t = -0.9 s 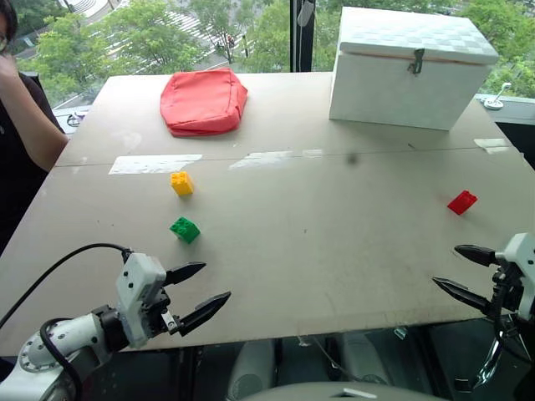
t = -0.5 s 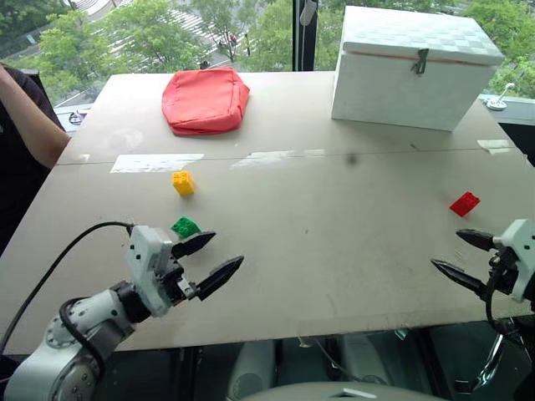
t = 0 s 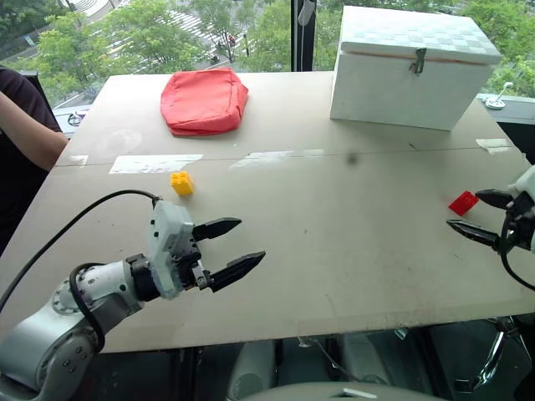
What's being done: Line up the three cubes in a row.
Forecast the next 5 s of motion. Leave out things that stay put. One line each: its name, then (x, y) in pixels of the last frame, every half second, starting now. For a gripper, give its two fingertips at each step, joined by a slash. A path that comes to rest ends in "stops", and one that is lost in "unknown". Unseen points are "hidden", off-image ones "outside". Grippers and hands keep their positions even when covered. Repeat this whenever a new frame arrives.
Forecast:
red toy brick: (464, 203) (464, 203) (464, 203) (464, 203) (464, 203) (463, 202) (419, 196) (376, 191) (355, 192) (346, 198) (337, 203)
left gripper: (242, 221)/(266, 252) (256, 226)/(277, 263) (259, 229)/(280, 267) (265, 229)/(285, 269) (272, 229)/(291, 271) (277, 229)/(295, 273) (267, 235)/(287, 278) (258, 241)/(279, 282) (250, 242)/(273, 283) (246, 239)/(271, 279) (243, 236)/(268, 275)
right gripper: (475, 194)/(446, 221) (477, 182)/(451, 212) (479, 187)/(452, 216) (476, 189)/(451, 213) (474, 190)/(449, 211) (470, 192)/(446, 211) (424, 187)/(408, 206) (378, 182)/(370, 201) (356, 184)/(351, 206) (346, 187)/(342, 215) (336, 191)/(334, 225)

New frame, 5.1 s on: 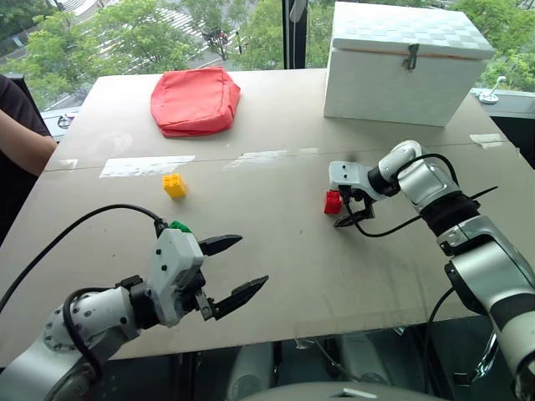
green toy brick: (183, 231) (183, 231) (181, 231) (206, 226) (247, 216) (289, 207) (299, 206) stops
yellow toy brick: (181, 183) (181, 183) (181, 183) (181, 183) (181, 183) (181, 183) (181, 183) (181, 183) (185, 181) (201, 174) (231, 170)
left gripper: (243, 237)/(269, 276) (183, 222)/(214, 244) (169, 218)/(196, 233) (202, 216)/(220, 229) (247, 206)/(259, 221) (292, 197)/(298, 213) (302, 194)/(305, 214) (245, 154)/(259, 176) (170, 171)/(195, 167) (190, 166)/(211, 166) (224, 162)/(242, 169)
right gripper: (336, 190)/(334, 226) (347, 187)/(342, 233) (359, 195)/(348, 246) (372, 205)/(356, 253) (388, 214)/(368, 259) (403, 224)/(380, 265) (408, 224)/(384, 264) (390, 217)/(369, 260) (379, 197)/(358, 242) (383, 201)/(363, 246) (387, 207)/(367, 251)

